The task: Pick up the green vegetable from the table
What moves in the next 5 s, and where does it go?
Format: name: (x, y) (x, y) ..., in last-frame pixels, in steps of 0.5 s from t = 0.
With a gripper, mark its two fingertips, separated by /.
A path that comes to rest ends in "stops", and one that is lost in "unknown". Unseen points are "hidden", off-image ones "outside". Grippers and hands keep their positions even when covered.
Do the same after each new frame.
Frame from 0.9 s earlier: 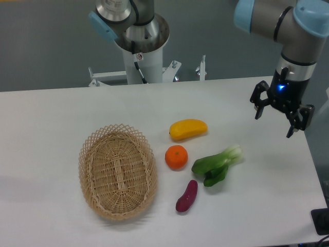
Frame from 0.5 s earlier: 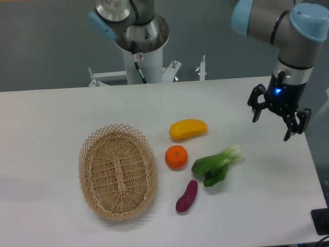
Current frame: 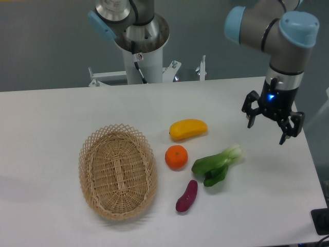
green leafy bok choy: (216, 165) (216, 165) (216, 165) (216, 165) (216, 165) (216, 165) (215, 167) (210, 171) (205, 176) (197, 180) (183, 182)
gripper: (281, 142)/(252, 127) (258, 158)/(229, 145) (249, 162)/(224, 149) (237, 162)/(216, 146) (242, 158)/(221, 142) (239, 158)/(222, 145) (235, 156)/(228, 150) (243, 157)/(235, 152) (241, 163)/(232, 158) (216, 169)/(205, 165) (200, 172)/(189, 168)

